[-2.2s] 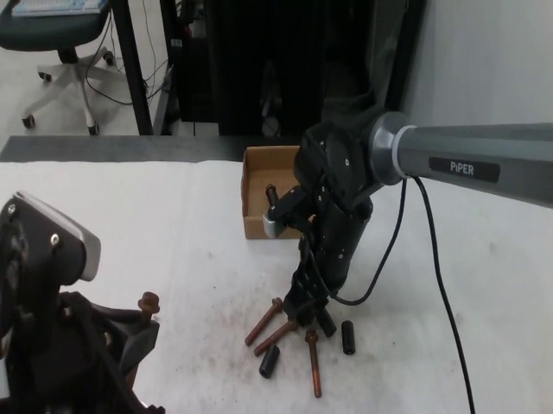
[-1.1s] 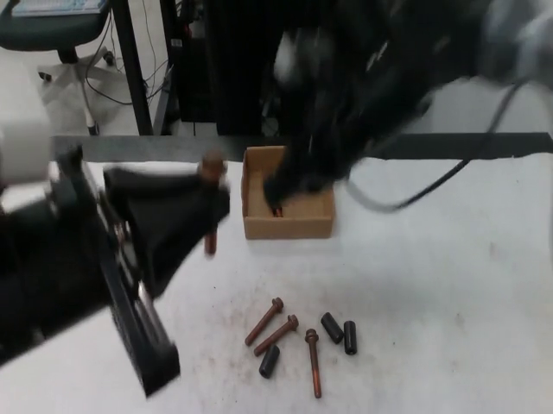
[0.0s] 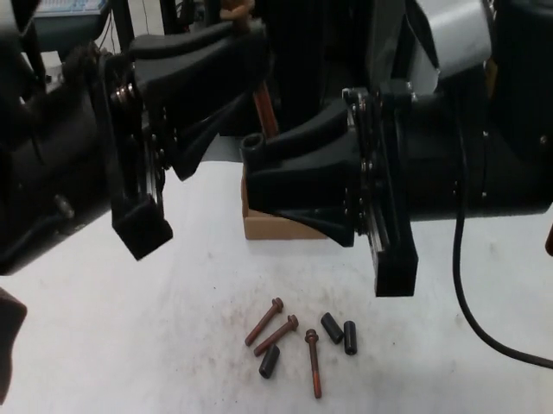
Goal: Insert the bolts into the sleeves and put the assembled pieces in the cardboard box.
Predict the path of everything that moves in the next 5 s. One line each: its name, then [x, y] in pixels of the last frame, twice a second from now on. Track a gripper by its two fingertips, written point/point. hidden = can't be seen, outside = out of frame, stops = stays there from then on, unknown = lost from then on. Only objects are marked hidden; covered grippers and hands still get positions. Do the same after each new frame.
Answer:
rusty bolt: [253, 69] [238, 33] [241, 57] [245, 80] [245, 89] [239, 84] stops
black sleeve: [256, 162] [262, 145] [261, 149] stops
left gripper: [257, 38]/[265, 53] [245, 4]/[254, 19] [248, 34]/[257, 48] [252, 63]/[259, 78] [250, 66]/[260, 80] [232, 36]/[258, 61] [229, 43]/[258, 66] [243, 13]/[268, 33] [247, 16]/[275, 36] [248, 3]/[274, 22] [255, 4]/[281, 23]
right gripper: [250, 190]/[257, 155] [252, 167]/[264, 139] [252, 171]/[264, 144] [252, 174]/[264, 148] [251, 173]/[263, 147] [252, 168]/[264, 141] [252, 168]/[264, 141] [252, 168]/[264, 141] [252, 168]/[264, 141] [253, 170]/[264, 143] [253, 172]/[264, 145]

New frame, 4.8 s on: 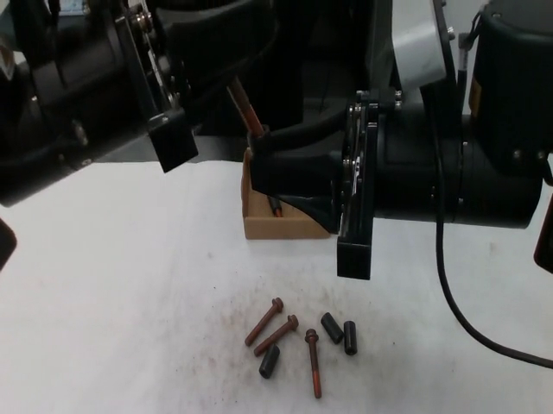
rusty bolt: [233, 83] [242, 85] [256, 113] [294, 127] [302, 111] [290, 133] [290, 173] [296, 198] stops
black sleeve: [262, 152] [262, 149] [263, 147] [291, 112] [300, 100] [288, 124] [289, 166] [295, 191] [294, 191] hidden hidden
left gripper: [247, 0]/[273, 19] [266, 9]/[292, 28] [281, 13]/[311, 35] outside [158, 204]/[188, 236] [156, 227]/[185, 257] [155, 251]/[183, 278] [186, 255]/[193, 293] [248, 269]/[247, 302] [272, 285]/[287, 303] [264, 298]/[300, 306]
right gripper: [253, 173]/[264, 147] [253, 170]/[264, 144] [253, 168]/[265, 141] [280, 126]/[294, 107] [290, 107]/[304, 95] [281, 128]/[294, 120] [279, 143]/[299, 149] [319, 79]/[347, 83] [425, 67]/[440, 57] [486, 149]/[490, 136] [498, 253]/[501, 240]

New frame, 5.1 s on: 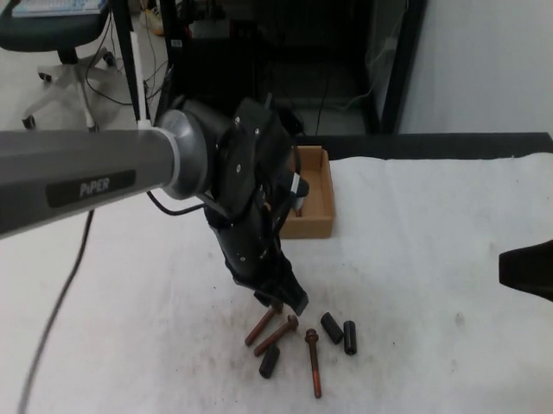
rusty bolt: [264, 321] [264, 321] [264, 321] [264, 321] [264, 321] [264, 321] [268, 304] [240, 228] [157, 164] [102, 303] [102, 311]
left gripper: [263, 300]/[302, 306] [265, 319]/[302, 324] [264, 326]/[299, 331] [262, 322]/[297, 328] [266, 325]/[301, 329] [268, 323]/[303, 328] [268, 307]/[294, 312] [237, 223]/[250, 229] [157, 154]/[169, 164] [105, 288]/[116, 298] [104, 295]/[116, 306]
right gripper: [500, 273]/[503, 260] [500, 273]/[503, 260] [500, 273]/[503, 260] [500, 273]/[503, 260] [500, 273]/[503, 260] [500, 273]/[503, 260] [497, 283]/[499, 270] [446, 301]/[452, 282] [346, 303]/[362, 279] [311, 292]/[343, 288] [311, 304]/[343, 299]

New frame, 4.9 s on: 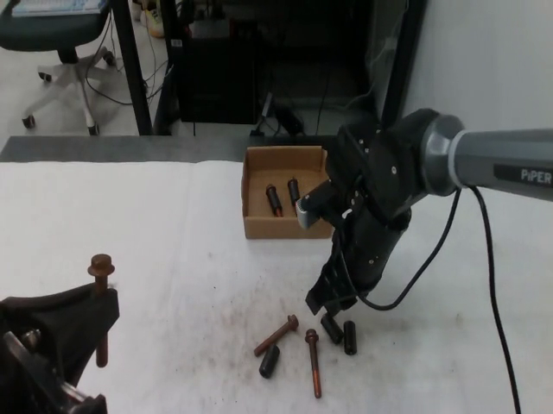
rusty bolt: [101, 309] [105, 320] stops
black sleeve: [332, 328] [327, 332] [324, 334] [324, 334] [324, 334] [324, 335] [327, 339] stops
left gripper: [104, 293]/[116, 304] [107, 304]/[119, 315] [110, 310]/[121, 322] [110, 310]/[121, 322] [110, 310]/[121, 322] [110, 310]/[121, 322] [110, 310]/[121, 322] [110, 310]/[121, 322] [110, 310]/[121, 322] [110, 310]/[121, 322] [106, 308]/[118, 318]
right gripper: [312, 307]/[344, 302] [307, 290]/[340, 286] [300, 288]/[333, 284] [300, 315]/[333, 309] [303, 328]/[336, 321] [300, 329]/[333, 322] [313, 359]/[345, 350] [312, 357]/[344, 345] [314, 359]/[345, 346] [312, 353]/[343, 340] [311, 354]/[342, 341]

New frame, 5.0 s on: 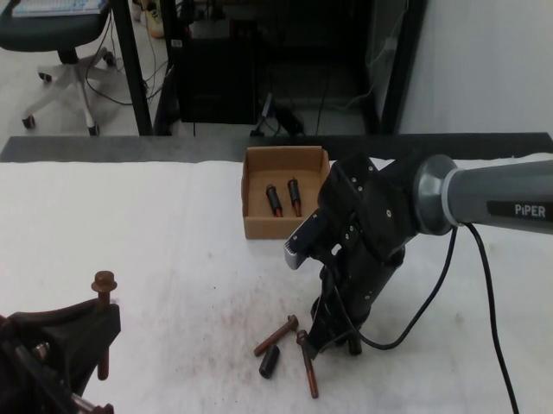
rusty bolt: [104, 323] [104, 323] [111, 285] [143, 228] [214, 141] [272, 76] [273, 87] [270, 84] [265, 81] [257, 69] [260, 69]
black sleeve: [327, 339] [327, 339] [326, 337] [325, 318] [322, 274] [308, 217] [287, 171] [287, 158] [288, 152] stops
left gripper: [106, 308]/[118, 318] [106, 308]/[118, 318] [113, 271]/[125, 282] [146, 214]/[157, 225] [218, 126]/[228, 138] [277, 61]/[286, 74] [279, 69]/[287, 83] [275, 66]/[283, 80] [272, 63]/[280, 77] [264, 51]/[271, 65] [265, 48]/[274, 62]
right gripper: [311, 354]/[342, 341] [316, 360]/[343, 344] [318, 352]/[338, 340] [318, 331]/[333, 318] [317, 290]/[328, 271] [302, 236]/[311, 212] [280, 191]/[291, 165] [279, 179]/[291, 152] [279, 174]/[292, 147] stops

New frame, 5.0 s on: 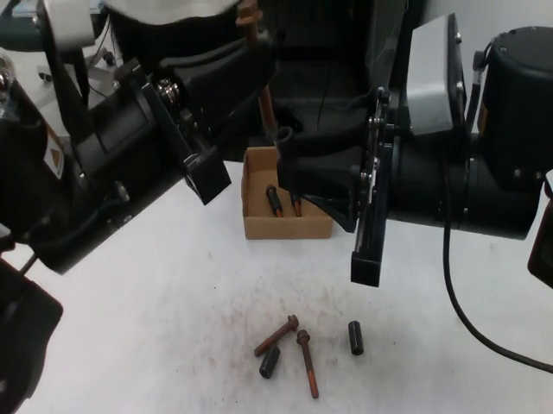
rusty bolt: [260, 69] [276, 91] [277, 95] [276, 93] [278, 94] [280, 112] [282, 129] [285, 142] [288, 156] [317, 133] [306, 142]
black sleeve: [288, 152] [285, 162] [285, 160] [284, 154] [284, 144] [284, 143] [284, 143] [284, 143] [284, 144] [315, 123] [304, 133]
left gripper: [265, 48]/[274, 62] [283, 70]/[291, 82] [285, 74]/[293, 86] [284, 71]/[292, 83] [284, 73]/[294, 85] [279, 85]/[300, 98] [271, 82]/[299, 95] [256, 55]/[286, 68] [242, 28]/[273, 41] [178, 81]/[212, 94] [185, 237]/[210, 259]
right gripper: [279, 174]/[292, 147] [277, 182]/[289, 156] [278, 181]/[289, 154] [276, 174]/[289, 148] [276, 164]/[289, 138] [276, 163]/[289, 136] [276, 163]/[289, 136] [276, 164]/[289, 137] [276, 165]/[289, 138] [306, 137]/[321, 118] [296, 139]/[310, 128]

